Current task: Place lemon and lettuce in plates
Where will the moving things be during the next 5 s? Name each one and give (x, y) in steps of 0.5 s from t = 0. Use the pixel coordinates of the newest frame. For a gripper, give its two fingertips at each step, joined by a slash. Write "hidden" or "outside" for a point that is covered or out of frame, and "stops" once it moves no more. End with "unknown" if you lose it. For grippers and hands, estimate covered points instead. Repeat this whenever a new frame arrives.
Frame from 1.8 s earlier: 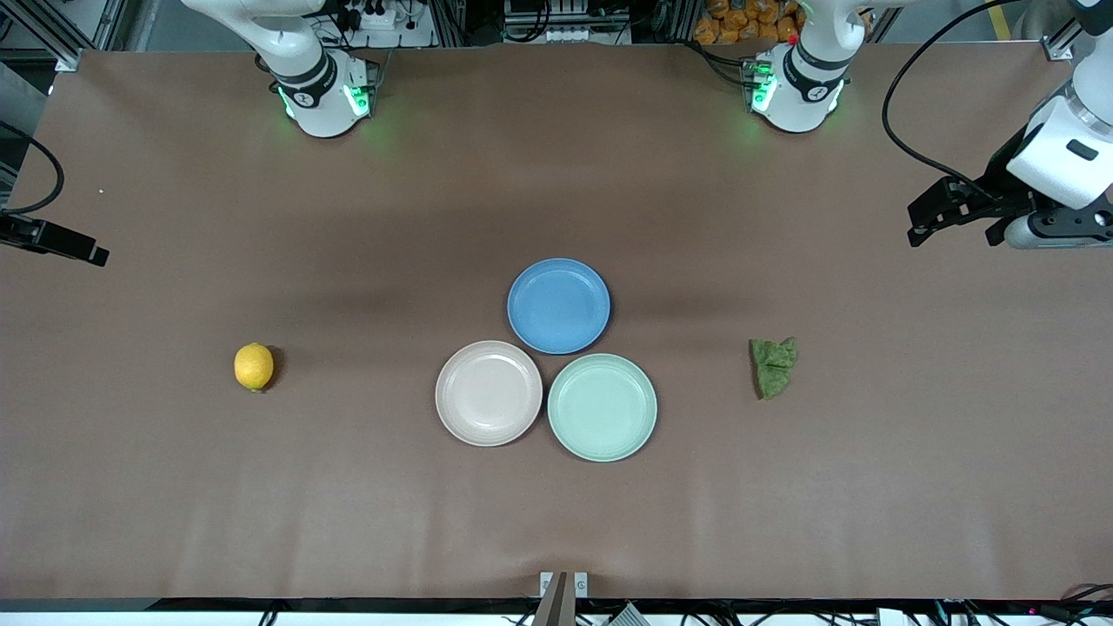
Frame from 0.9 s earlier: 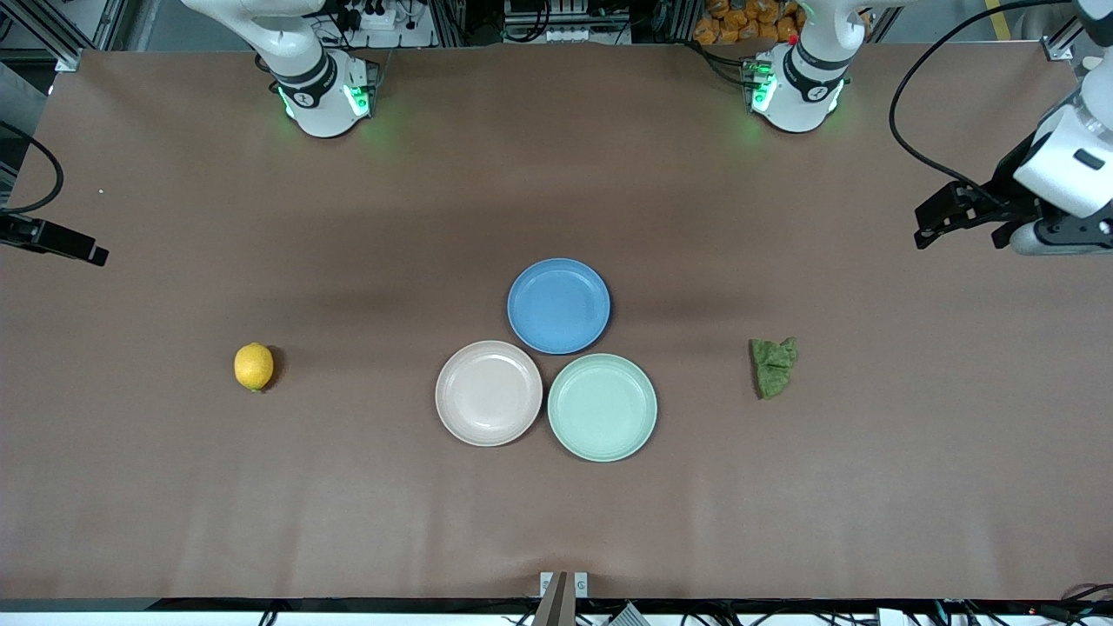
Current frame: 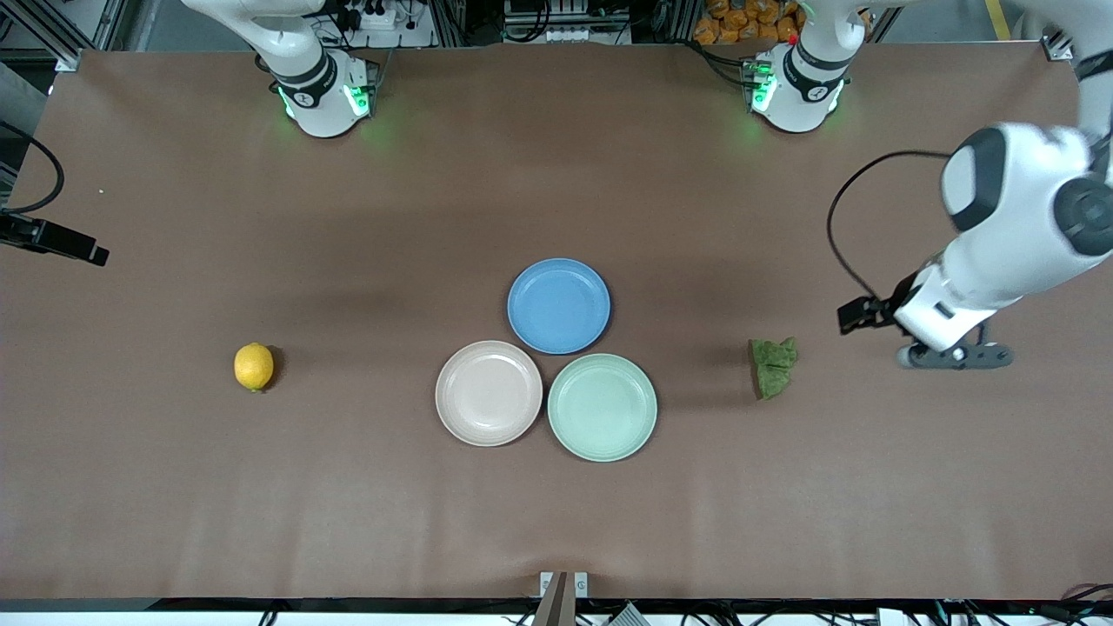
green lettuce leaf: (774, 367) (774, 367) (774, 367) (774, 367) (774, 367) (775, 372) (749, 378) (688, 383) (633, 389) (605, 399) (596, 402)
robot's left gripper: (843, 330)/(899, 330) (798, 356)/(848, 357) (747, 368)/(792, 368) (745, 369)/(788, 370) (757, 372)/(777, 372) (766, 377)/(768, 377) (750, 384)/(753, 384) (680, 384)/(682, 384) (621, 392)/(623, 392) (600, 393)/(626, 392) (601, 409)/(649, 407)
robot's right gripper: (42, 245)/(104, 258) (47, 246)/(109, 258) (55, 254)/(116, 266) (72, 271)/(130, 283) (122, 296)/(176, 305) (146, 318)/(198, 327) (168, 336)/(218, 345) (190, 356)/(238, 364) (212, 368)/(258, 374) (226, 370)/(269, 376) (228, 374)/(270, 378)

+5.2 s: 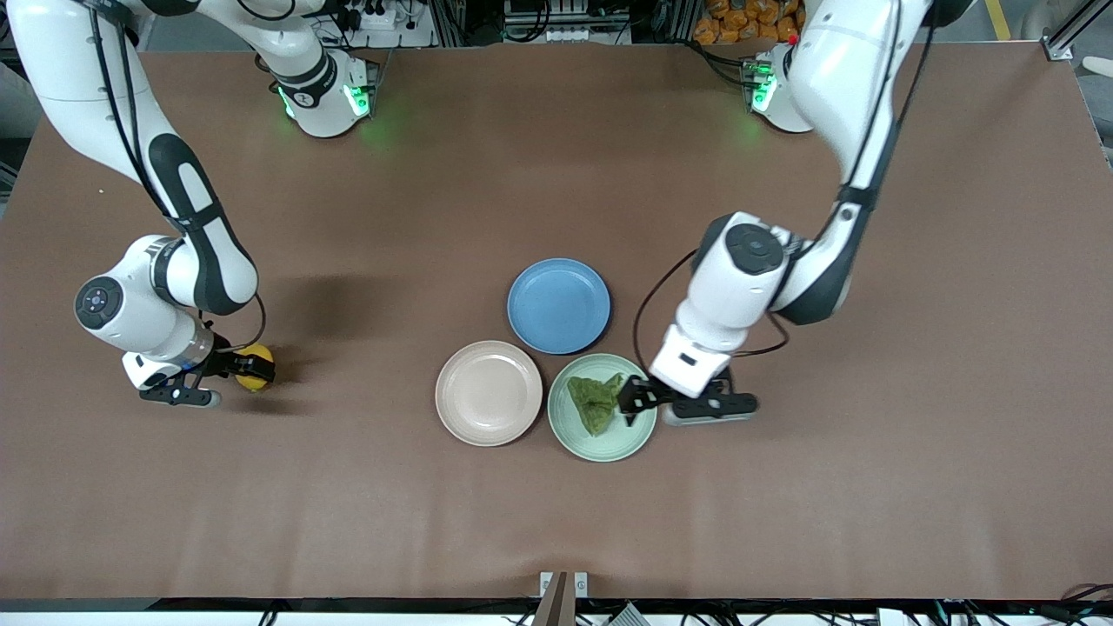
yellow lemon: (254, 367) (254, 367) (254, 367) (254, 367) (252, 368) (248, 370) (293, 373) (351, 375) (411, 376) (471, 377) (479, 384)
robot's left gripper: (628, 422)/(679, 417) (740, 385)/(801, 379) (853, 330)/(924, 325) (903, 280)/(974, 270) (925, 249)/(998, 242) (935, 244)/(1009, 238) (933, 245)/(1008, 239) (933, 242)/(1008, 236) (926, 248)/(1000, 242) stops
robot's right gripper: (228, 374)/(270, 377) (230, 375)/(272, 379) (237, 376)/(278, 379) (246, 379)/(273, 380) (248, 378)/(274, 380) (243, 382)/(269, 384) (287, 385)/(313, 391) (345, 384)/(370, 395) (409, 383)/(434, 394) (458, 382)/(483, 392) (470, 385)/(494, 395)

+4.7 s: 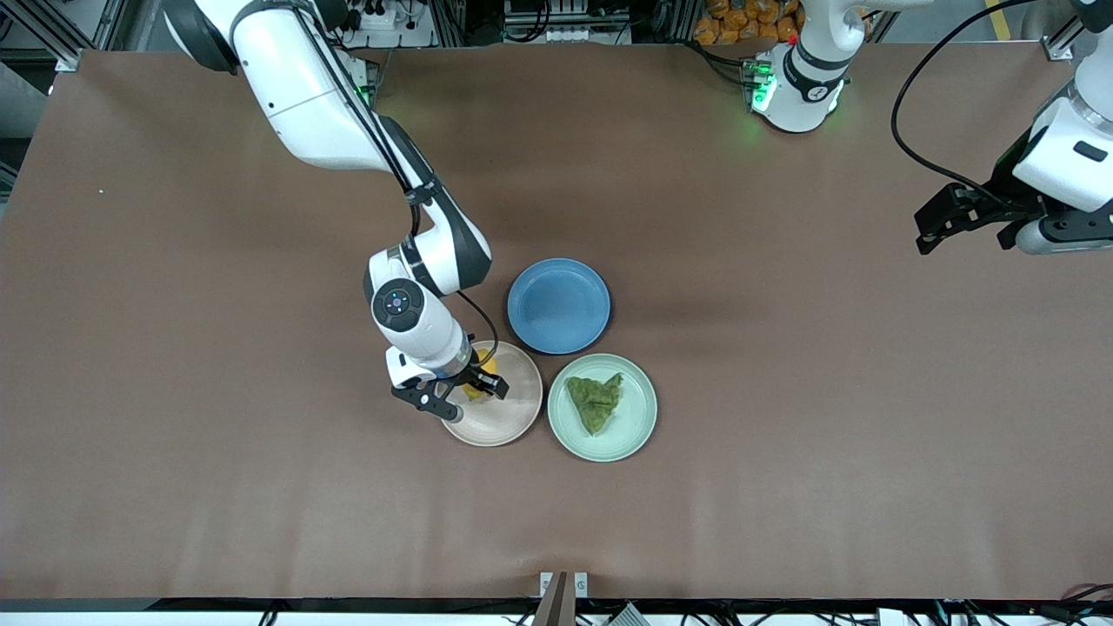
robot's left gripper: (923, 250)/(996, 244) (925, 250)/(998, 244) (929, 249)/(1004, 243) (931, 249)/(1006, 243) (951, 249)/(1027, 242) (971, 249)/(1047, 240) (959, 246)/(1035, 238) (937, 241)/(1011, 235) stops
robot's right gripper: (468, 382)/(493, 392) (463, 390)/(493, 400) (447, 391)/(491, 405) (408, 398)/(454, 413) (332, 408)/(382, 416) (257, 412)/(310, 415) (182, 407)/(236, 411) (129, 384)/(186, 390) (105, 357)/(163, 365) (87, 319)/(145, 327) (62, 266)/(124, 273)

